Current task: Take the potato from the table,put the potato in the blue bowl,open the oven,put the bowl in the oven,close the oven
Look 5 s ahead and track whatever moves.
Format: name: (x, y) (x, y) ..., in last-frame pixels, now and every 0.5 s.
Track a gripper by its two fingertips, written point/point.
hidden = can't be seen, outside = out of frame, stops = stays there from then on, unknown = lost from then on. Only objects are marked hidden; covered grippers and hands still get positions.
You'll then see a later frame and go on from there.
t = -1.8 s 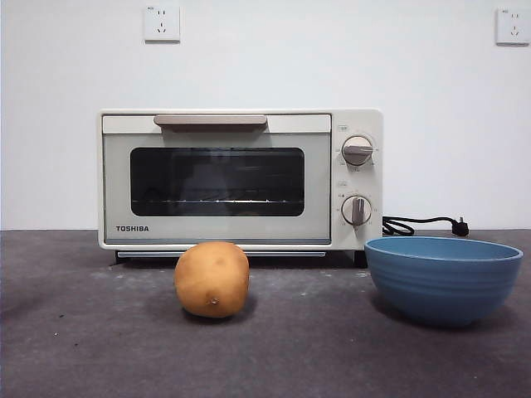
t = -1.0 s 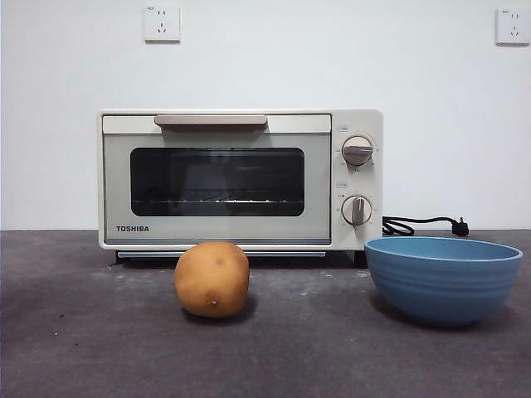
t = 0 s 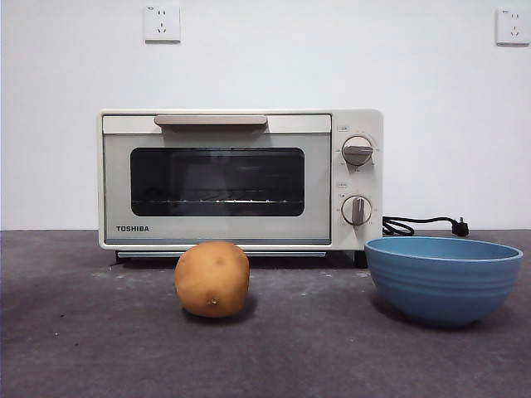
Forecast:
potato: (212, 279) (212, 279) (212, 279) (212, 279) (213, 280) (246, 201) (348, 187) (440, 249) (442, 267) (439, 270) (439, 271)
right gripper: outside outside (260, 34)/(317, 105) (162, 199)/(256, 218) (175, 266)/(255, 265) (216, 185)/(283, 187) (315, 174)/(377, 172) (404, 244)/(461, 237) (403, 261)/(464, 258) (392, 186)/(469, 196) (413, 72)/(480, 83)

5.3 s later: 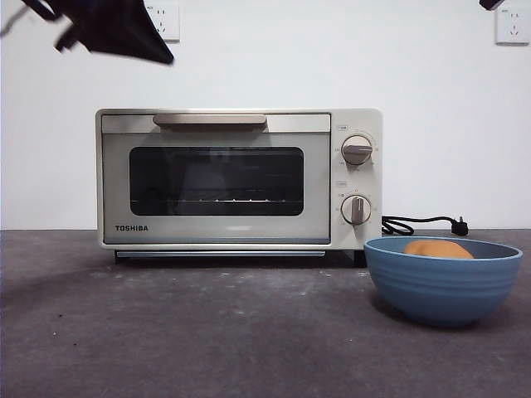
potato: (439, 271) (439, 271) (439, 271) (439, 271) (439, 271) (438, 271) (432, 269) hidden (271, 150) (254, 172) (262, 173)
blue bowl: (443, 279) (443, 279) (443, 279) (443, 279) (443, 279) (443, 279) (435, 267) (370, 180) (270, 157) (251, 177) (259, 177)
oven door with glass window: (217, 179) (216, 179) (211, 188) (201, 217) (196, 250) (195, 258) stops
left gripper: (171, 63)/(173, 59) (193, 113)/(195, 109) (194, 145)/(198, 140) (184, 192)/(190, 187) outside outside outside outside outside outside outside
right gripper: (431, 0)/(488, 9) (431, 0)/(487, 8) (436, 0)/(492, 14) (454, 34)/(510, 55) (481, 123)/(527, 134) (478, 233)/(529, 240) (489, 257)/(504, 256) (426, 172)/(440, 171) (318, 154)/(326, 155) (294, 177)/(300, 177) (300, 172)/(309, 175)

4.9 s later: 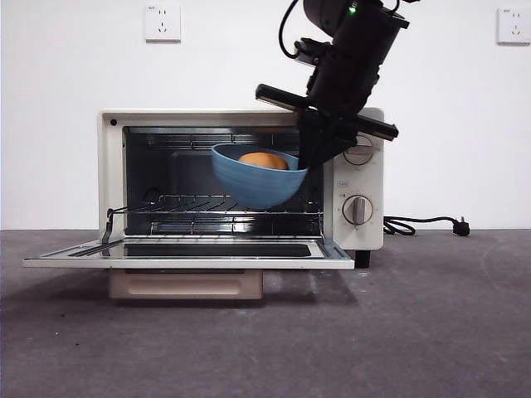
oven door with glass window: (195, 258) (195, 258) (195, 258) (195, 258) (195, 258) (195, 258) (195, 258) (195, 258) (195, 256) (198, 237) (208, 194)
left gripper: outside outside outside outside outside (53, 113)/(56, 108) (33, 213)/(37, 207) (37, 270)/(41, 264) (59, 289)/(63, 283) (71, 263)/(75, 258) (93, 203)/(95, 198)
right gripper: (301, 174)/(306, 175) (297, 163)/(318, 174) (289, 158)/(321, 170) (308, 115)/(342, 126) (351, 25)/(386, 34) outside outside outside outside outside outside

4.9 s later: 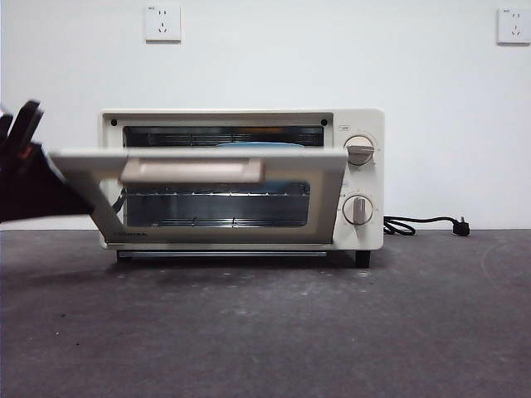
oven door with glass window: (207, 196) (213, 186) (217, 179) stops
left gripper: (91, 212)/(94, 207) (97, 167)/(100, 162) (95, 105)/(98, 101) outside outside outside outside outside outside outside outside

